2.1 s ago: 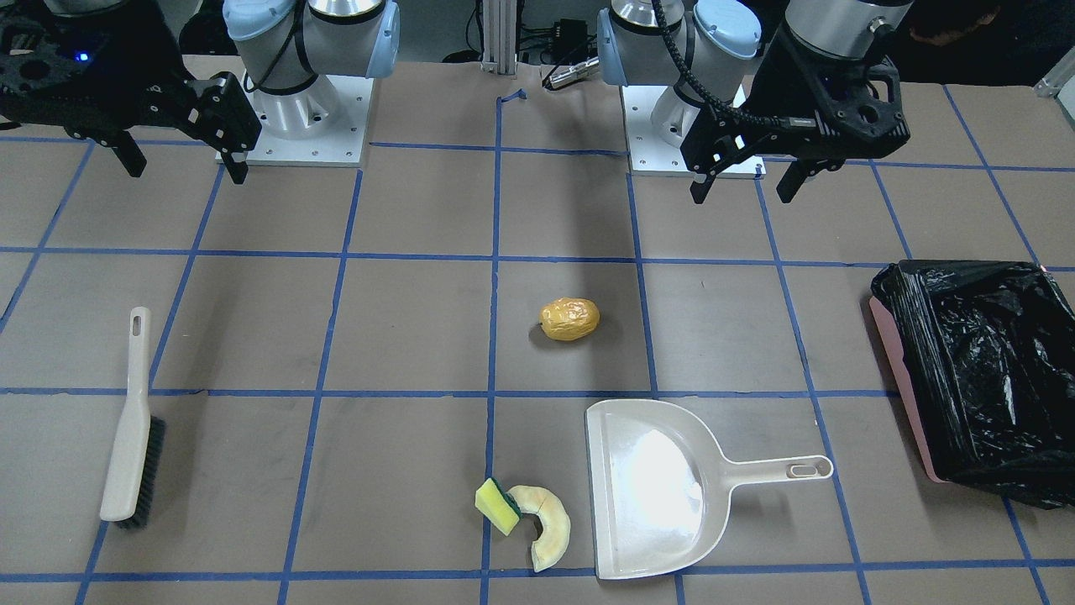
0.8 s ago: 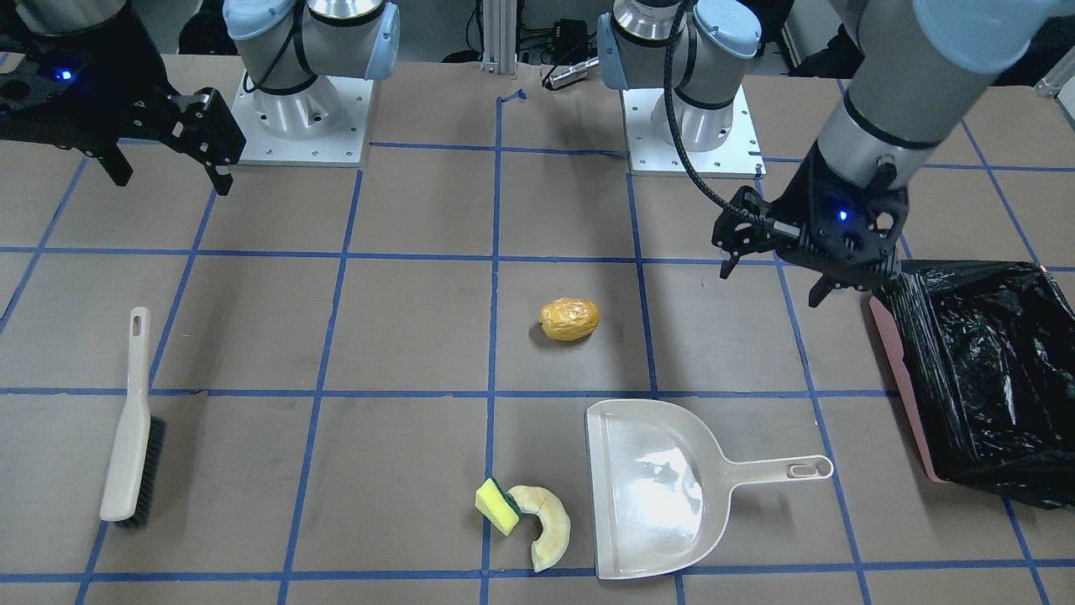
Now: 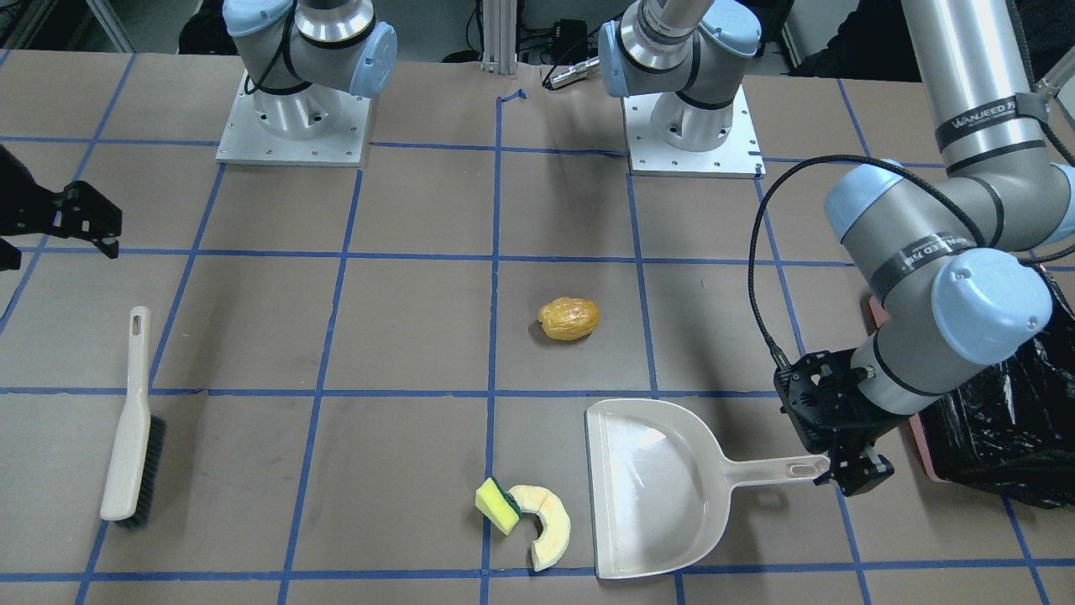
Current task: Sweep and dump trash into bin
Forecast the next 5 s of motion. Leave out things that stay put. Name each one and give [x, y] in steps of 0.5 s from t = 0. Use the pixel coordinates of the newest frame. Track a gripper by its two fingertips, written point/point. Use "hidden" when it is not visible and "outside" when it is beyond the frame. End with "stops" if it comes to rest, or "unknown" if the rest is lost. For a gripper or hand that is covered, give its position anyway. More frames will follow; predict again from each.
white hand brush with black bristles: [131, 432] [131, 432] [131, 432] [131, 432] [131, 432] [131, 432] [130, 432] [173, 430] [242, 428] [311, 426] [400, 433]
robot's left gripper: [817, 479]/[784, 413] [802, 504]/[778, 439] [792, 504]/[770, 440] [785, 487]/[773, 457] [784, 482]/[775, 458] stops
robot's right gripper: [117, 253]/[27, 262] [83, 300]/outside [117, 312]/[44, 317] [162, 324]/[99, 332] [163, 332]/[116, 338] [161, 338]/[124, 342] [152, 342]/[133, 344] [146, 340]/[125, 342] [188, 338]/[166, 340] [320, 319]/[299, 319] [426, 328]/[406, 327]

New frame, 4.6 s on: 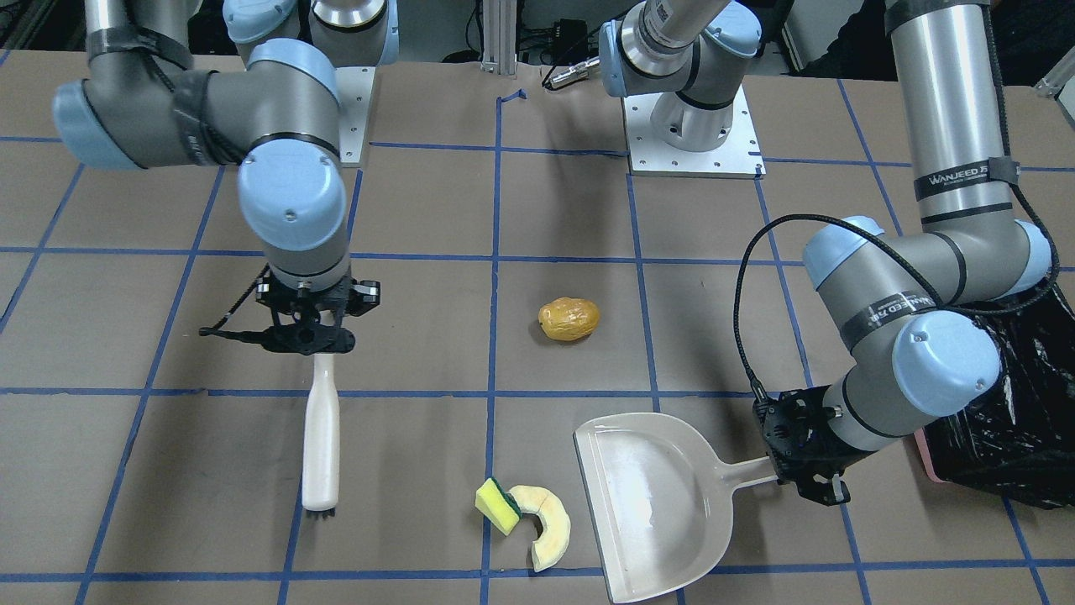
white hand brush with black bristles: [321, 425] [414, 434] [486, 441] [517, 445] [549, 448] [574, 457] [582, 479] [590, 502] [591, 494] [584, 457] [576, 420]
yellow and green sponge: [497, 506] [502, 507] [526, 508] [585, 510] [645, 511] [686, 512] [684, 512] [681, 511] [681, 508] [683, 504] [686, 498]
pale curved melon slice: [546, 524] [546, 524] [553, 529] [575, 541] [597, 554] [613, 562] [613, 559] [613, 556] [617, 541] [623, 516] [630, 489]
robot's right gripper: [339, 319]/[318, 319] [437, 330]/[418, 328] [520, 347]/[502, 346] [634, 323]/[615, 323] [635, 307]/[616, 307] [546, 352]/[525, 354] [536, 418]/[516, 421] [558, 415]/[539, 418] [604, 379]/[586, 380] [614, 331]/[594, 331] [566, 289]/[546, 288]

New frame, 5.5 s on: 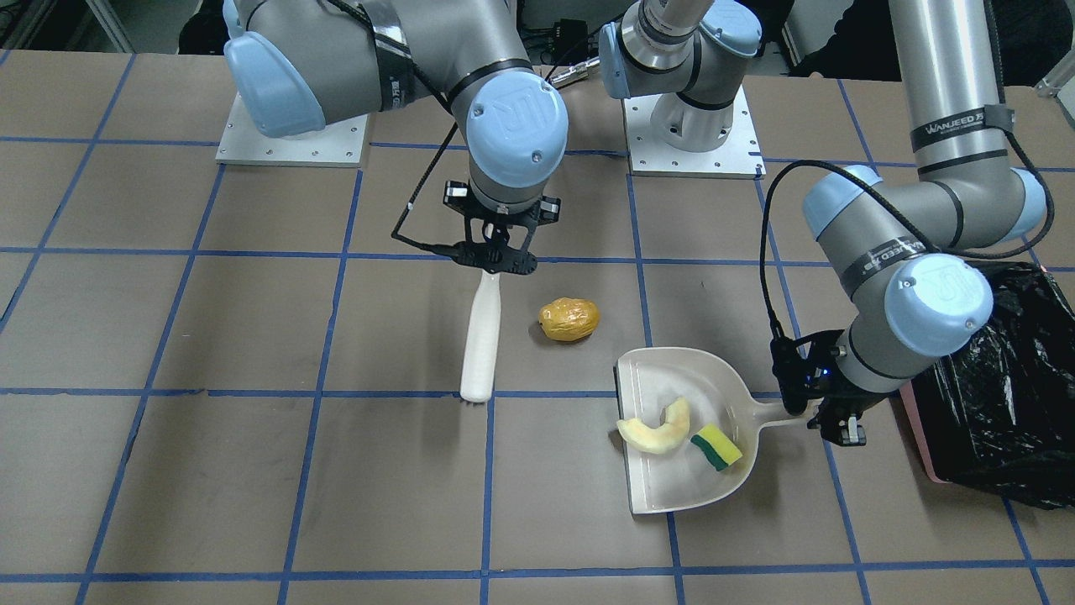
white hand brush with black bristles: [482, 329] [522, 317] [563, 304] [595, 303] [619, 314] [641, 325] [476, 359] [316, 393] [231, 420] [145, 446] [112, 453]
white plastic dustpan: [699, 427] [695, 387] [692, 347] [692, 329] [695, 333] [700, 336] [774, 340] [849, 344] [924, 331] [1000, 319] [1054, 298]
golden-brown potato: [569, 319] [585, 324] [600, 329] [625, 339] [659, 355] [693, 371] [777, 377] [861, 380] [944, 365] [1028, 349] hidden
yellow and green sponge: [716, 447] [712, 407] [709, 368] [709, 346] [713, 342] [718, 338] [795, 336] [873, 333] [953, 318] [1034, 302] hidden
pale curved melon slice: [657, 432] [657, 393] [658, 354] [664, 332] [676, 326] [688, 321] [758, 320] [829, 318] [908, 306] [988, 294] [1049, 287]
robot's left gripper: [815, 413]/[810, 390] [810, 361]/[805, 342] [794, 332]/[790, 313] [791, 324]/[786, 306] [795, 327]/[790, 308] [812, 335]/[806, 315] [844, 336]/[835, 317] [967, 313]/[953, 293] [1062, 271]/[1041, 254] outside outside
robot's right gripper: [498, 205]/[480, 201] [512, 153]/[496, 145] [572, 190]/[557, 184] [647, 232]/[630, 230] [662, 236]/[645, 236] [607, 246]/[590, 247] [476, 258]/[456, 258] [340, 276]/[319, 275] [185, 332]/[164, 332] [141, 357]/[121, 358] [146, 358]/[121, 358]

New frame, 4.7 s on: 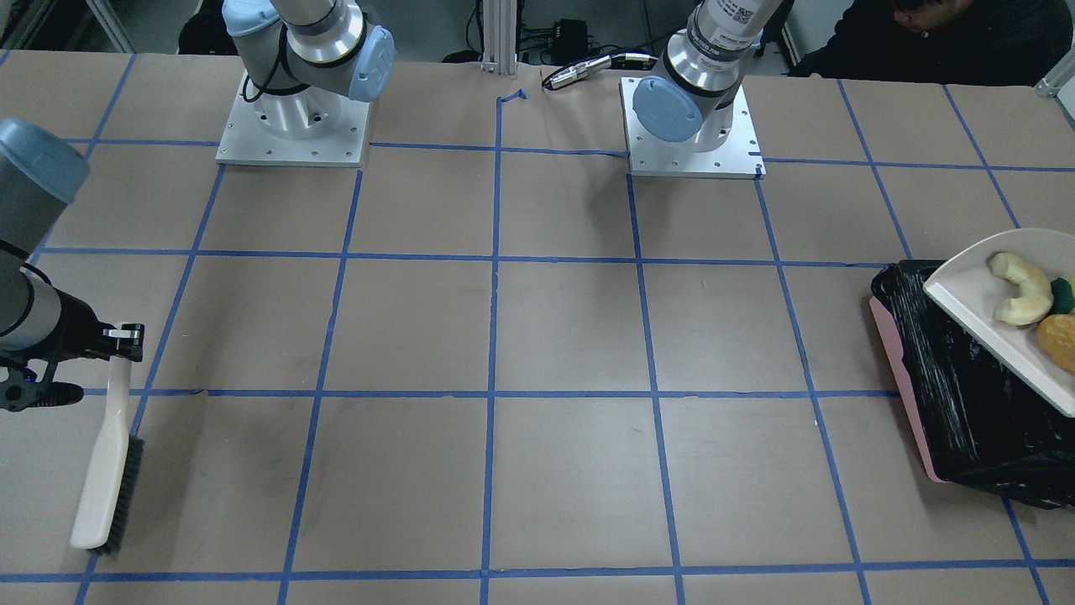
white plastic dustpan: [1031, 314] [1071, 285] [1068, 300] [1061, 319] [1047, 341] [986, 380] [857, 432] [728, 484] [694, 488] [683, 481] [675, 476]
golden-brown potato: [1063, 343] hidden hidden hidden [979, 430] hidden hidden [978, 435] stops
yellow and green sponge: [1068, 296] hidden hidden hidden [976, 380] hidden hidden hidden hidden hidden [976, 380]
pale curved melon slice: [1021, 289] [1070, 286] hidden hidden hidden hidden hidden hidden hidden hidden hidden
robot's left gripper: outside outside outside outside outside outside [954, 445]/[940, 420] [830, 476]/[819, 452] [791, 475]/[783, 451] [786, 468]/[779, 444] [808, 476]/[784, 422]
robot's right gripper: [141, 357]/[121, 358] [149, 358]/[119, 359] [135, 348]/[63, 347] [118, 269]/[33, 270] [233, 197]/[140, 202] [319, 159]/[228, 163] stops

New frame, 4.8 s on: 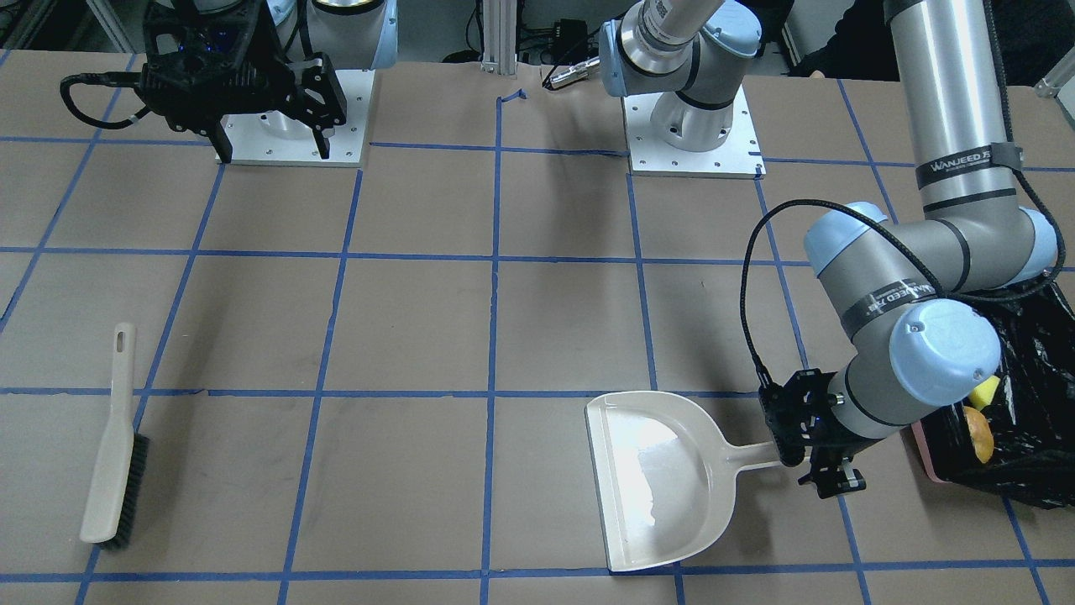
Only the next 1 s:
robot's left gripper: [798, 476]/[782, 431] [820, 435]/[780, 383] [817, 333]/[751, 293]

